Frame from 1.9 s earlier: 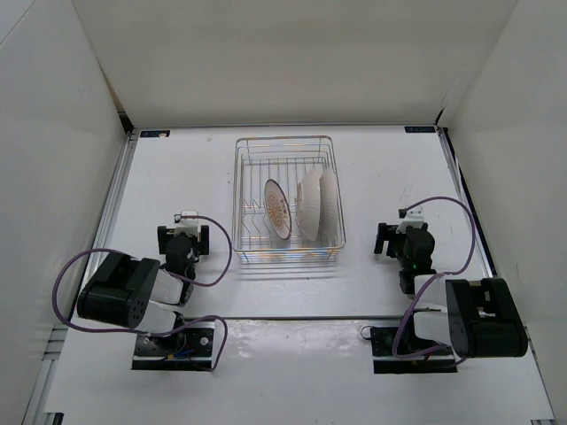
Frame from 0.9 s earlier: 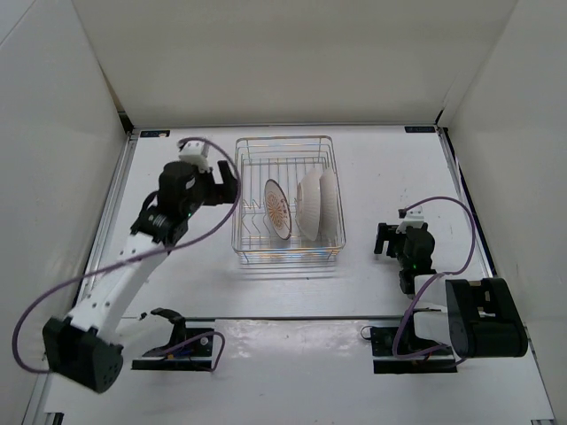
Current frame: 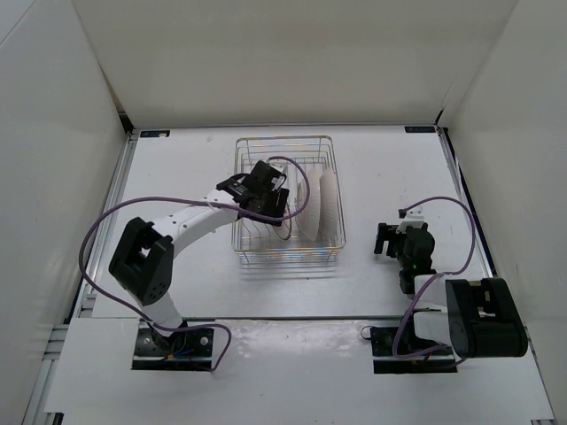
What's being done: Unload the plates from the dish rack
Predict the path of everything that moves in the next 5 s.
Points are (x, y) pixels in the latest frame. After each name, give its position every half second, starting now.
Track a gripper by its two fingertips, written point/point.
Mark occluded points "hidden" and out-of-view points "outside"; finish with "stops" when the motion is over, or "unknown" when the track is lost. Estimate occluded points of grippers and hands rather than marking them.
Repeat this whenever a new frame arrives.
wire dish rack: (288, 200) (284, 201) (280, 202) (281, 202) (281, 202) (281, 201) (284, 187) (286, 176) stops
small plate with orange sunburst: (278, 209) (277, 210) (271, 196) (254, 218) (260, 270) (286, 289) (306, 272) (311, 257) (288, 272) (285, 276) (281, 279)
brown-rimmed floral plate: (326, 204) (323, 205) (319, 208) (319, 208) (319, 208) (319, 207) (321, 193) (323, 182) stops
brown-rimmed floral plate: (308, 205) (306, 205) (301, 208) (301, 208) (301, 208) (302, 207) (304, 193) (306, 182) stops
robot's left gripper: (258, 216)/(279, 221) (267, 211)/(275, 213) (265, 195)/(271, 196) (231, 189)/(236, 190) (255, 289)/(258, 290) (281, 295)/(284, 295) (300, 274)/(302, 273) (306, 259)/(308, 257) (277, 277)/(280, 277) (263, 282)/(279, 281) (241, 281)/(268, 280)

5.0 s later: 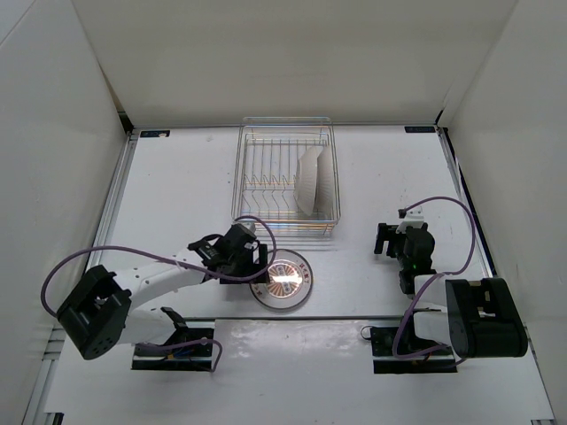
wire dish rack: (286, 175) (286, 175) (286, 175) (286, 175) (286, 175) (286, 175) (286, 175) (288, 175) (291, 174) (295, 176) (299, 178)
brown-rimmed floral plate: (323, 181) (323, 181) (323, 181) (323, 181) (323, 181) (323, 181) (323, 181) (325, 179) (328, 177) (332, 180) (335, 182)
brown-rimmed floral plate: (307, 181) (307, 181) (307, 181) (307, 181) (307, 181) (307, 181) (307, 181) (308, 180) (311, 179) (316, 182) (320, 184)
robot's left gripper: (241, 281)/(268, 280) (210, 260)/(240, 264) (179, 257)/(211, 264) (173, 260)/(204, 268) stops
robot's right gripper: (379, 235)/(405, 234) (379, 235)/(405, 235) (389, 209)/(417, 213) (371, 196)/(395, 205) (342, 183)/(352, 185) (325, 175)/(334, 176) (321, 175)/(322, 175) (322, 174)/(322, 174) (325, 170)/(325, 170) (328, 168)/(328, 168) (334, 171)/(334, 172)

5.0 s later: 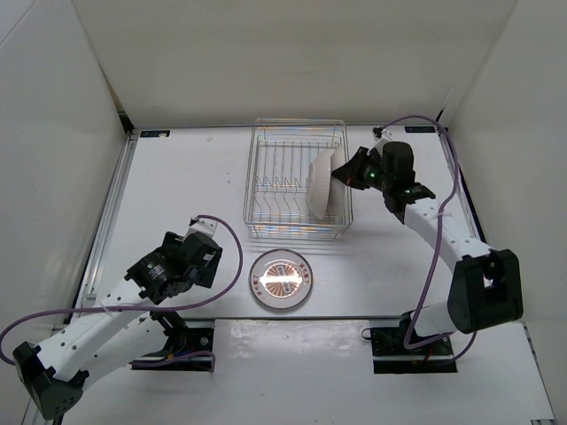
brown-rimmed floral plate: (335, 182) (339, 172) (347, 154) (375, 171) (408, 219) (419, 245) (418, 240) (410, 239) (401, 247) (405, 254) (407, 251)
robot's right gripper: (334, 171)/(334, 172) (339, 160)/(339, 160) (352, 135)/(352, 135) (370, 126)/(370, 126) (396, 214)/(396, 214) (402, 231)/(402, 231) (396, 224)/(397, 225) (374, 235)/(377, 236) (368, 242)/(370, 243) (371, 232)/(377, 234) (363, 204)/(377, 207)

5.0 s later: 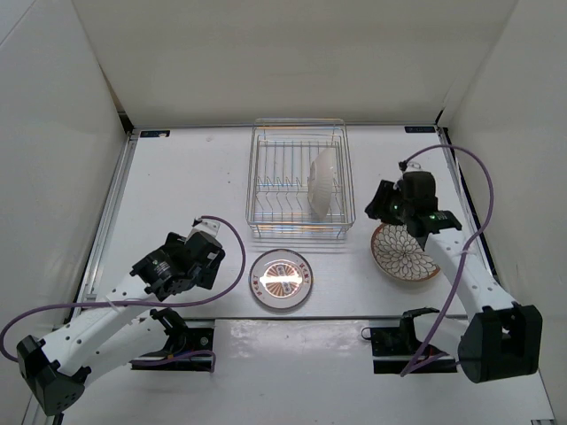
wire dish rack: (300, 178) (300, 178) (300, 178) (300, 175) (304, 169) (305, 173) (293, 170) (293, 169) stops
brown-rimmed floral plate: (322, 183) (322, 183) (321, 183) (321, 178) (324, 166) (324, 173) (317, 170) (335, 170) (356, 170) (377, 171) (411, 231)
robot's right gripper: (365, 209)/(379, 212) (330, 181)/(344, 181) (319, 175)/(323, 175) (319, 172)/(319, 172) (321, 158)/(321, 158) (322, 158)/(322, 158) (321, 157)/(321, 157) (324, 148)/(324, 148) (330, 137)/(330, 137) (366, 154)/(366, 154) (395, 224)/(395, 224)

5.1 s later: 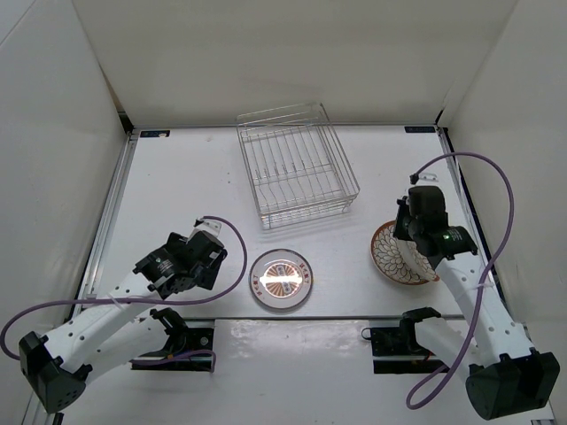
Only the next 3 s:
brown-rimmed floral plate: (417, 243) (416, 246) (416, 252) stops
robot's right gripper: (398, 225)/(398, 225) (394, 226)/(394, 226) (378, 233)/(393, 236) (381, 223)/(400, 226) (343, 173)/(364, 176) (340, 188)/(345, 189) (318, 201)/(325, 203)

